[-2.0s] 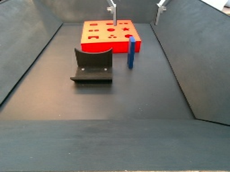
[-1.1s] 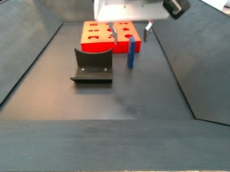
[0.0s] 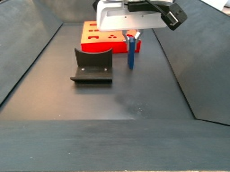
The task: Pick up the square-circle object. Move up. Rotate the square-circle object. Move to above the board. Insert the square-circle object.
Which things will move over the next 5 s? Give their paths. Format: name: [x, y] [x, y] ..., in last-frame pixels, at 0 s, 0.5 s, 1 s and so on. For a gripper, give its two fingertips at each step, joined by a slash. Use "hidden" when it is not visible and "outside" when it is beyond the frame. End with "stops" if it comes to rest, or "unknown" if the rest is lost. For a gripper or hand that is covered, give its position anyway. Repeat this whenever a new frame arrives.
blue two-pronged square-circle peg: [131, 53] [130, 54] [131, 47] [139, 33] [147, 16] [150, 8] [149, 16] [146, 34] [143, 51] [143, 57] [142, 58]
gripper: [126, 49]/[136, 48] [124, 50]/[135, 49] [125, 42]/[136, 41] [132, 28]/[145, 27] [142, 6]/[156, 5] outside [143, 11]/[157, 10] [140, 32]/[153, 32] [138, 47]/[150, 47] [137, 54]/[148, 54] [129, 49]/[156, 49]

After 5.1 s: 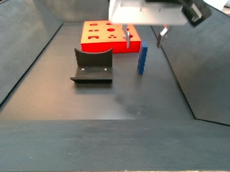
blue two-pronged square-circle peg: [142, 58] [142, 58] [142, 58] [142, 58] [142, 58] [142, 58] [142, 58] [142, 58] [147, 54] [159, 42] [170, 23]
gripper: [130, 46]/[156, 46] [131, 34]/[160, 36] [132, 33]/[160, 38] [135, 31]/[158, 40] [138, 30]/[154, 41] [142, 30]/[150, 42] [142, 37]/[148, 50] [141, 50]/[145, 63] [147, 51]/[149, 57] [157, 38]/[160, 43] [168, 18]/[173, 22]

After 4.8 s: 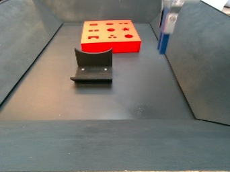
blue two-pronged square-circle peg: [165, 32] [178, 10] [170, 2] hidden hidden hidden hidden hidden [122, 0] [121, 5] [121, 10]
gripper: [163, 27]/[167, 32] [176, 1]/[183, 4] outside outside outside outside outside outside outside [116, 4]/[124, 3] [117, 10]/[124, 10]

